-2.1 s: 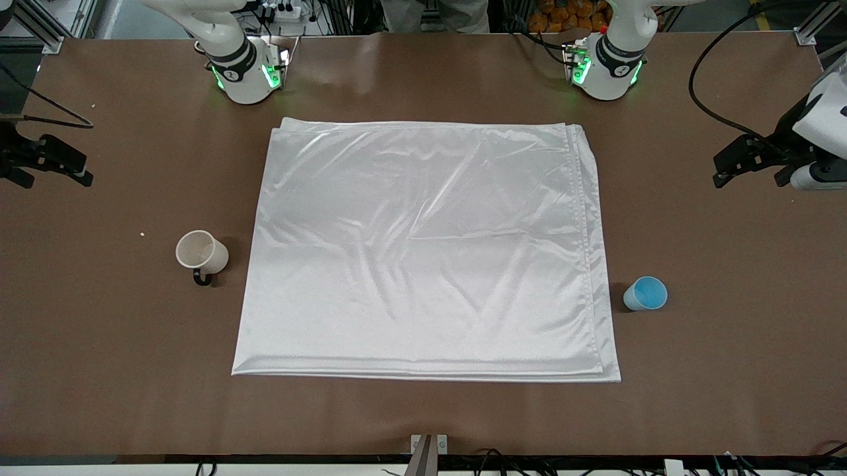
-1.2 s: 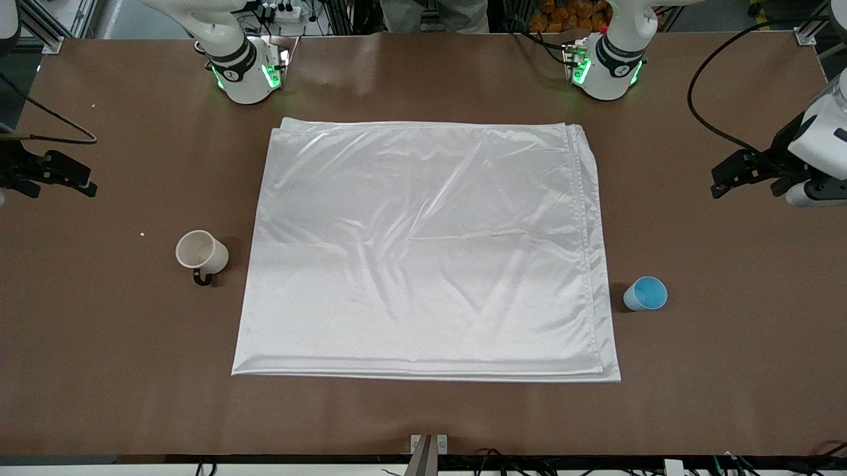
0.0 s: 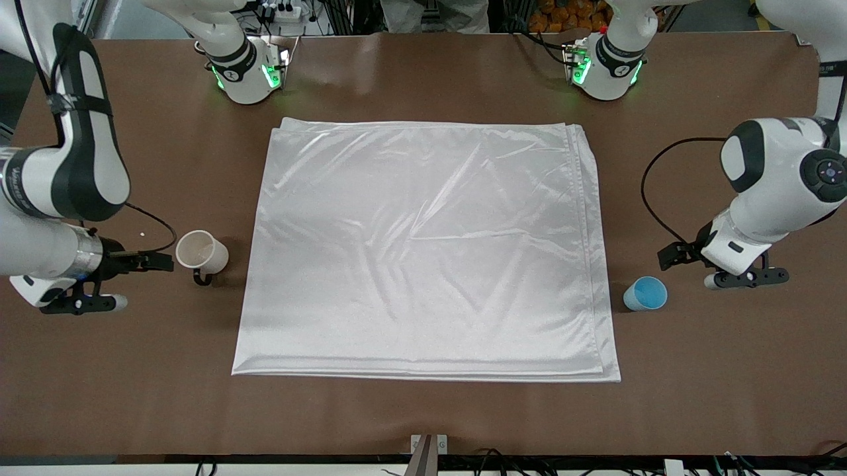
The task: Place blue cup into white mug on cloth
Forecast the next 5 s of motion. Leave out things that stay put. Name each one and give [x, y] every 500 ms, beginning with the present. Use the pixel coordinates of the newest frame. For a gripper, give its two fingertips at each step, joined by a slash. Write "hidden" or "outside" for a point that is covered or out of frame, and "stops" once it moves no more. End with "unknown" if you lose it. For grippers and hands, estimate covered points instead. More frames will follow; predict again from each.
white mug with black handle: [203, 255] [203, 255] [203, 255] [203, 255] [202, 255] [206, 254] [232, 252] [281, 243] [336, 235] [392, 229] [422, 226]
blue cup: [646, 295] [646, 295] [646, 295] [646, 295] [646, 297] [647, 302] [644, 300] [627, 286] [598, 270] [568, 258] [533, 246]
robot's left gripper: [664, 267]/[704, 263] [649, 290]/[685, 286] [649, 294]/[685, 289] [644, 299]/[668, 296] [653, 300]/[655, 300] [653, 305]/[655, 305] [655, 306]/[657, 306] [641, 292]/[643, 292] [609, 277]/[611, 278] [577, 264]/[579, 265] [542, 252]/[544, 252]
robot's right gripper: [128, 269]/[170, 266] [154, 289]/[193, 286] [173, 296]/[210, 293] [178, 280]/[213, 277] [190, 274]/[207, 273] [199, 273]/[206, 272] [226, 274]/[233, 273] [275, 265]/[282, 266] [328, 253]/[335, 256] [378, 249]/[384, 252] [408, 244]/[413, 248]

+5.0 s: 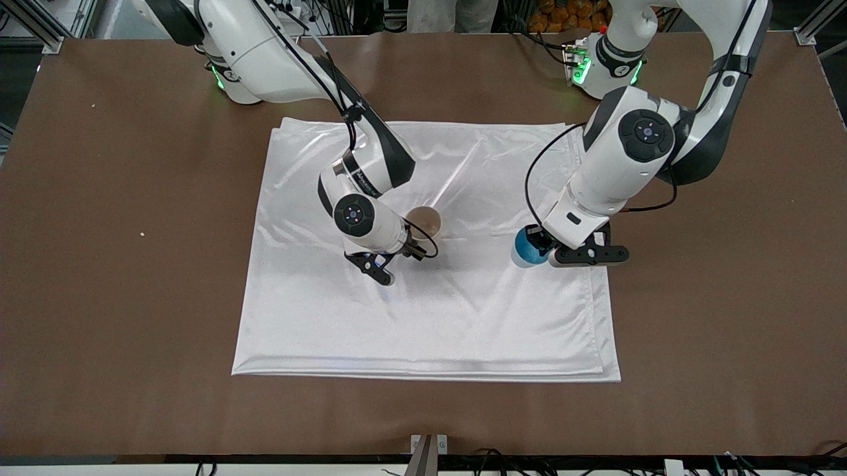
blue cup: [532, 246] [513, 245] [475, 227] [441, 216] [424, 219] [421, 223] stops
robot's left gripper: [541, 252]/[544, 252] [524, 249]/[526, 249] [483, 229]/[485, 229] [453, 219]/[455, 219] [438, 222]/[440, 222] [431, 221]/[433, 221] [430, 226]/[442, 225] [423, 233]/[463, 230] [460, 219]/[505, 211] [514, 227]/[560, 213] [588, 237]/[638, 230]
robot's right gripper: [408, 244]/[414, 248] [402, 243]/[418, 255] [346, 251]/[376, 268] [260, 271]/[295, 282] [185, 281]/[223, 284] [182, 258]/[219, 261] [162, 230]/[199, 231] [129, 184]/[170, 185] [78, 167]/[126, 166] [51, 167]/[104, 165] [45, 167]/[101, 166]

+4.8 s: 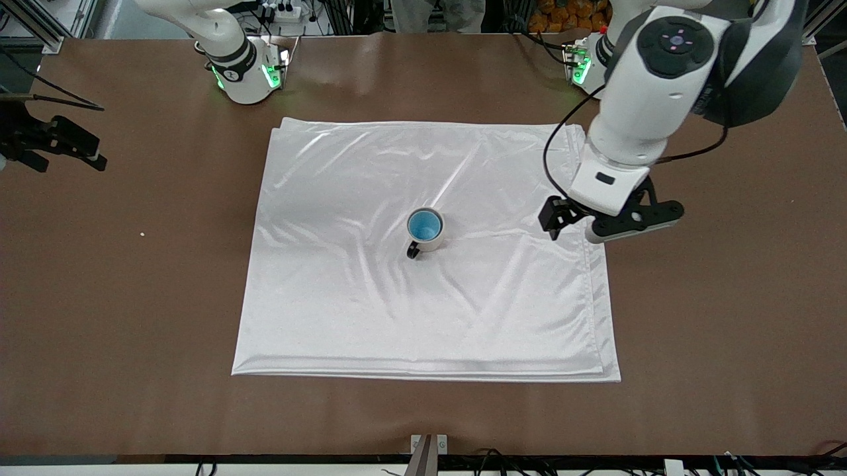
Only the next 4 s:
robot's left gripper: [554, 236]/[601, 224] [635, 234]/[687, 233] [668, 221]/[723, 224] [705, 215]/[759, 215] [715, 210]/[770, 209] [713, 207]/[767, 207] [715, 200]/[771, 199] [720, 192]/[776, 191] [722, 192]/[778, 190]
robot's right gripper: [49, 167]/[103, 166] [47, 167]/[105, 166] [42, 167]/[100, 166] [36, 167]/[93, 167] [29, 166]/[86, 167] [24, 165]/[82, 166] [37, 168]/[92, 167] stops

